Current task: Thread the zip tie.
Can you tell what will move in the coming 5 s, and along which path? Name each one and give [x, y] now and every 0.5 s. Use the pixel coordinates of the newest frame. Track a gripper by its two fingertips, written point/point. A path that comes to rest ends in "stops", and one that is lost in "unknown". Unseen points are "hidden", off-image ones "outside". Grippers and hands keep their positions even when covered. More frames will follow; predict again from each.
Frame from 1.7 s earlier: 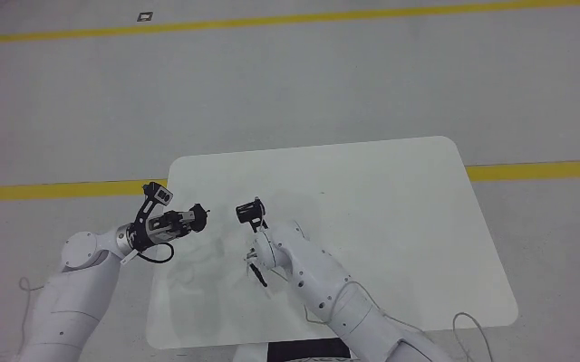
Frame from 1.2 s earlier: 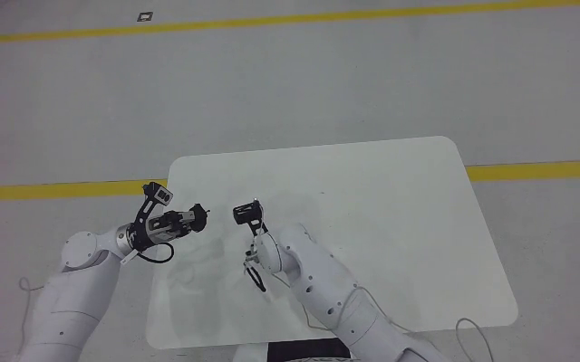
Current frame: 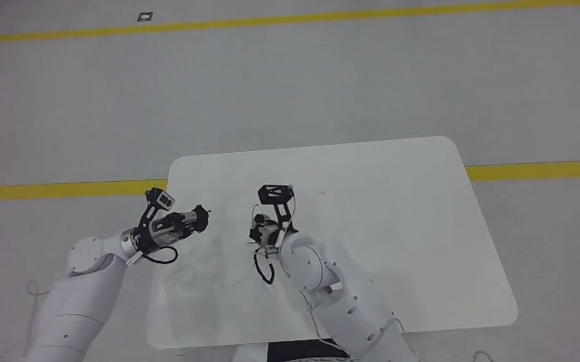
black zip tie: [253, 216] [248, 199] [249, 192] [248, 195] [243, 197] [243, 198] [244, 198] [246, 198] [243, 202] [241, 203] [239, 204]
black zip tie: [203, 214] [213, 217] [220, 220] [226, 222] [229, 221] stops
robot's left gripper: [208, 213]/[208, 213] [222, 218]/[222, 218] [227, 222]/[227, 222] [228, 221]/[228, 221] [235, 221]/[234, 220] [235, 221]/[234, 220] [232, 219]/[232, 219] [230, 226]/[230, 225] stops
robot's right gripper: [252, 224]/[252, 224] [244, 198]/[245, 198] [252, 192]/[252, 192] [248, 197]/[248, 197] [241, 202]/[241, 201] [240, 203]/[240, 203] [243, 201]/[244, 200] [244, 202]/[244, 202] [244, 205]/[245, 204] [240, 208]/[241, 207] [238, 209]/[238, 209]

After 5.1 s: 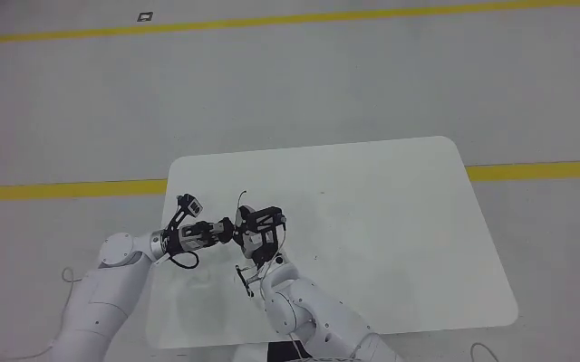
robot's right gripper: [237, 210]/[238, 209] [237, 210]/[237, 210] [238, 211]/[238, 211] [235, 212]/[236, 212] [238, 212]/[238, 212] [235, 214]/[236, 213] [237, 214]/[237, 213] [238, 213]/[239, 213] [235, 216]/[236, 216] [226, 218]/[248, 212] [236, 212]/[241, 211]

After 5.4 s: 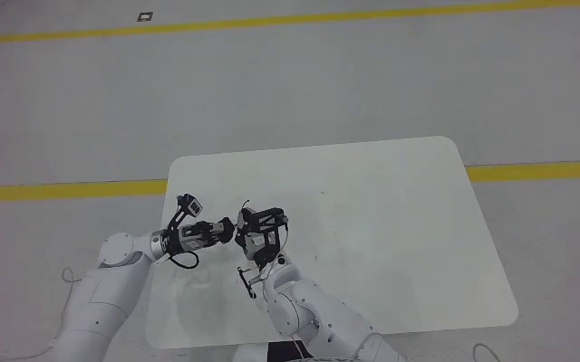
black zip tie: [240, 213] [239, 214] [239, 215] [239, 216] [240, 216] [240, 217] [237, 217] [231, 207] [228, 200] stops
black zip tie: [229, 225] [229, 225] [229, 225] [229, 225] [229, 225] [229, 225] [228, 224] [223, 217] [222, 211] stops
robot's left gripper: [234, 226]/[234, 226] [234, 226]/[234, 226] [234, 226]/[234, 226] [234, 226]/[234, 226] [234, 226]/[234, 226] [234, 226]/[234, 226] [233, 224]/[233, 224] [226, 216]/[226, 216] [226, 211]/[226, 211] [232, 215]/[232, 215] [233, 213]/[232, 212]
robot's right gripper: [239, 212]/[239, 212] [236, 215]/[237, 215] [226, 217]/[251, 210] [236, 212]/[239, 211] [237, 213]/[238, 213] [234, 216]/[255, 209] [228, 228]/[274, 213] [236, 226]/[256, 227] [241, 222]/[249, 234] [252, 207]/[237, 237] [259, 201]/[238, 236]

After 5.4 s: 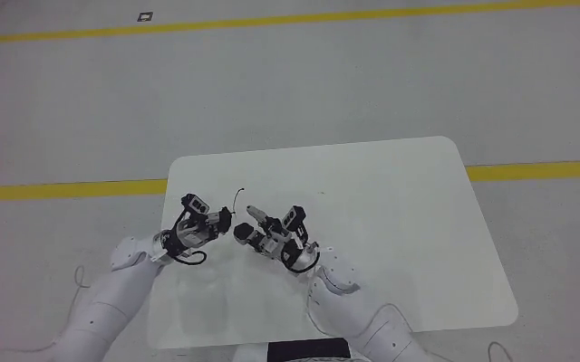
black zip tie: [234, 203] [235, 203] [235, 204] [236, 207] [236, 210] [239, 211] [244, 210] [247, 210] [250, 210] stops
robot's right gripper: [252, 204]/[236, 231] [240, 212]/[233, 224] [238, 212]/[233, 220] [238, 212]/[238, 213] [245, 210]/[245, 210] [250, 209]/[250, 209] [254, 208]/[254, 209] [258, 208]/[258, 208] [261, 207]/[261, 207] stops

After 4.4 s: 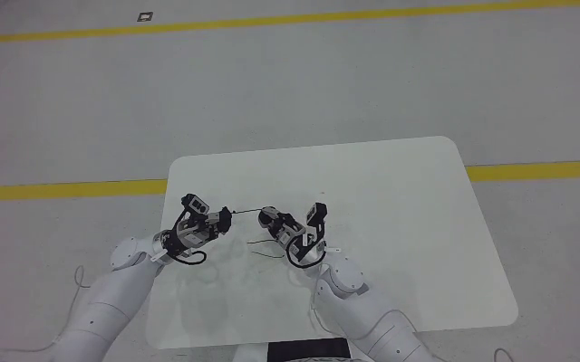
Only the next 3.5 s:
robot's right gripper: [263, 207]/[263, 207] [265, 207]/[265, 207] [267, 207]/[267, 207] [274, 204]/[274, 204] [288, 190]/[277, 206] [324, 173]/[311, 193] stops

